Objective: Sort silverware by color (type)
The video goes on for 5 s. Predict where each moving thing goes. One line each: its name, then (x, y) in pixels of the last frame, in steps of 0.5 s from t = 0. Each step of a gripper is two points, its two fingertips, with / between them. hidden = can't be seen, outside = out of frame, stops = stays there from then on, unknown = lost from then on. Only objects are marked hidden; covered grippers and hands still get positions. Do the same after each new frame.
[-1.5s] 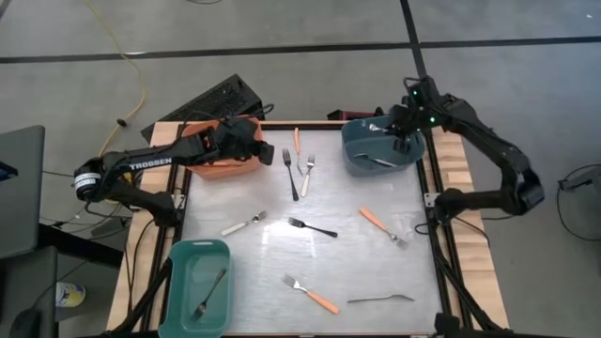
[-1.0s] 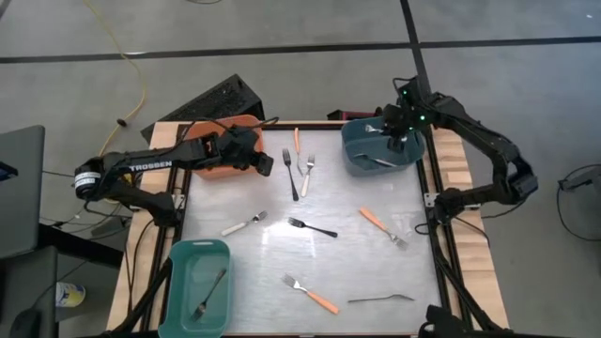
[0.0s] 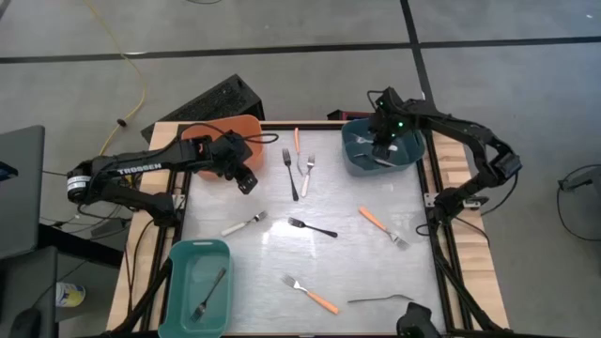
black fork: (313, 227) (313, 227) (313, 227) (313, 227) (313, 227) (313, 227) (313, 227) (314, 227) (316, 226) (319, 205) (315, 188)
robot's left gripper: (249, 169)/(255, 176) (243, 180)/(250, 186) (250, 173)/(256, 179) (287, 169)/(293, 174) (302, 186)/(306, 193) (266, 192)/(268, 202) (257, 202)/(259, 212) (257, 199)/(259, 209) (257, 196)/(259, 206) (258, 191)/(262, 200) (278, 183)/(283, 186)
robot's right gripper: (372, 145)/(373, 143) (375, 155)/(376, 151) (379, 156)/(383, 148) (379, 152)/(385, 145) (370, 165)/(374, 157) (340, 206)/(341, 197) (315, 229)/(319, 221) (308, 234)/(311, 226) (314, 228)/(314, 227) (318, 206)/(318, 206) (313, 183)/(313, 183)

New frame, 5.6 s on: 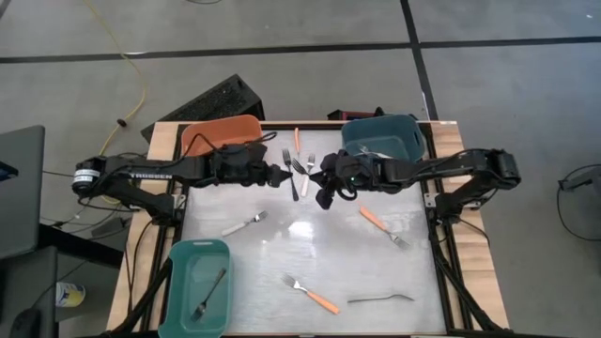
black fork: (312, 177) (311, 180) (310, 182) (309, 183) (308, 186) (271, 217) (229, 252) (199, 281) (199, 290) (205, 293) (211, 297)
robot's left gripper: (287, 172)/(292, 173) (287, 157)/(292, 157) (294, 163)/(299, 164) (299, 167)/(303, 168) (303, 168)/(303, 168) (274, 191)/(274, 191) (215, 241)/(215, 241) (207, 273)/(207, 273) (215, 283)/(215, 283) (208, 280)/(209, 286) (210, 264)/(210, 270)
robot's right gripper: (310, 177)/(310, 177) (310, 175)/(310, 175) (309, 176)/(309, 175) (308, 182)/(309, 181) (308, 181)/(309, 179) (315, 183)/(318, 172) (307, 174)/(311, 164) (303, 175)/(307, 165) stops

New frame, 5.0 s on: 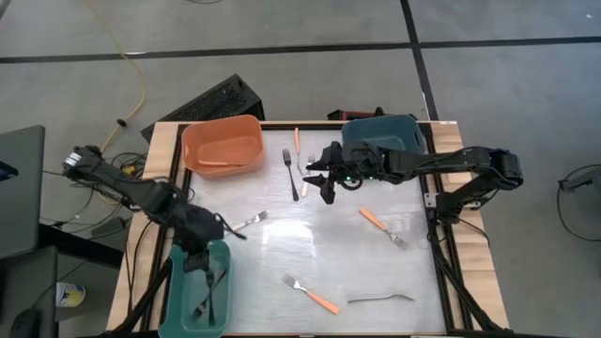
orange-handled fork: (383, 227) (383, 227) (383, 227) (385, 227) (386, 228) (377, 225) (358, 217) (338, 210) (333, 204) (336, 202) (334, 207)
robot's left gripper: (210, 264)/(210, 270) (252, 197)/(252, 205) (280, 179)/(281, 186) (282, 177)/(284, 183) (282, 178)/(283, 184) (280, 180)/(281, 186) (276, 183)/(279, 186) (295, 194)/(297, 195) (312, 207)/(314, 205) (318, 210)/(321, 208) (321, 205)/(324, 203)
robot's right gripper: (303, 179)/(306, 169) (315, 202)/(318, 193) (379, 233)/(385, 223) (383, 236)/(389, 227) (380, 232)/(387, 224) (379, 227)/(381, 226) (346, 209)/(346, 207) (328, 207)/(328, 205) (328, 207)/(328, 205) (331, 205)/(330, 203) (334, 209)/(333, 207)

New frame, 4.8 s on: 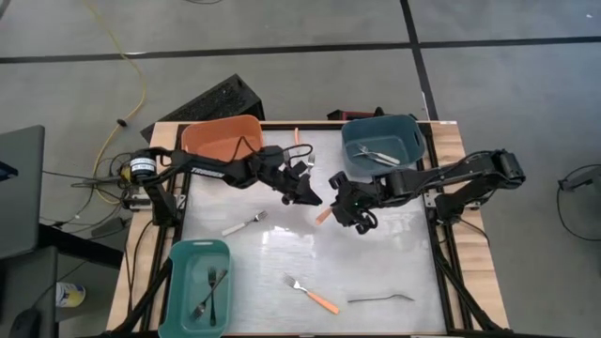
orange-handled fork: (337, 205) (330, 210) (327, 212) (325, 209) (324, 207) (324, 207) (322, 203) (313, 184) (285, 158) (248, 142) (230, 150)
robot's left gripper: (320, 203)/(322, 201) (316, 214)/(320, 212) (311, 219)/(315, 218) (307, 226)/(311, 225) (307, 224)/(311, 224) (308, 224)/(311, 224) (309, 222)/(310, 223) (307, 207)/(308, 207) (276, 172)/(277, 173) (228, 149)/(229, 151) (211, 148)/(213, 151)
robot's right gripper: (332, 209)/(331, 206) (331, 212)/(330, 210) (331, 216)/(329, 214) (328, 211)/(326, 209) (326, 210)/(325, 208) (321, 213)/(320, 210) (321, 213)/(319, 208) (332, 205)/(330, 191) (351, 183)/(353, 169) (342, 189)/(344, 176) (339, 197)/(341, 184)

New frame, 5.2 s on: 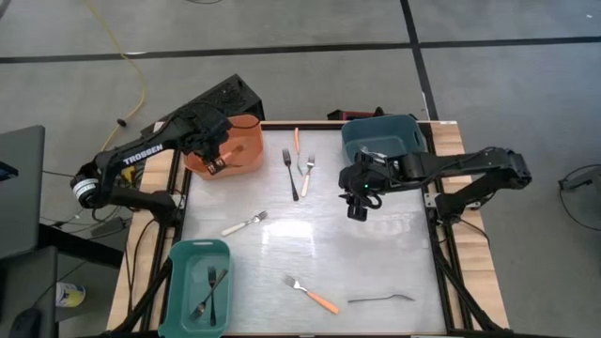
robot's left gripper: (207, 147)/(211, 154) (210, 156)/(217, 164) (260, 176)/(260, 187) (269, 183)/(269, 194) (279, 178)/(281, 188) (296, 178)/(302, 184) (304, 178)/(312, 184) (303, 180)/(311, 185) (300, 187)/(309, 192) (305, 192)/(306, 192) (311, 191)/(311, 191)
robot's right gripper: (339, 197)/(341, 184) (339, 211)/(343, 200) (348, 254)/(352, 242) (342, 258)/(346, 246) (352, 241)/(354, 229) (372, 227)/(373, 214) (397, 209)/(398, 196) (409, 198)/(410, 185) (409, 196)/(410, 183) stops

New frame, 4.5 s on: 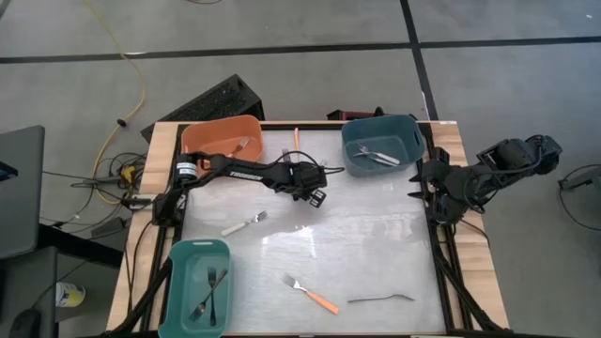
white-handled fork: hidden hidden hidden (316, 194) (317, 194) (320, 197) (325, 183) (338, 161) (364, 133) (365, 145) (366, 152)
robot's left gripper: (305, 192)/(306, 192) (311, 191)/(311, 191) (311, 190)/(311, 190) (315, 192)/(319, 201) (315, 195)/(320, 203) (311, 203)/(311, 204) (316, 189)/(317, 191) (334, 159)/(335, 160) (365, 129)/(366, 130) (365, 136)/(367, 138) (362, 135)/(367, 140)
robot's right gripper: (407, 195)/(409, 182) (404, 196)/(407, 183) (390, 198)/(394, 186) (380, 206)/(384, 194) (384, 205)/(388, 192) (385, 202)/(389, 190) (386, 202)/(389, 190) (385, 202)/(389, 190) (384, 202)/(388, 189) (382, 196)/(387, 184) (381, 195)/(386, 183)

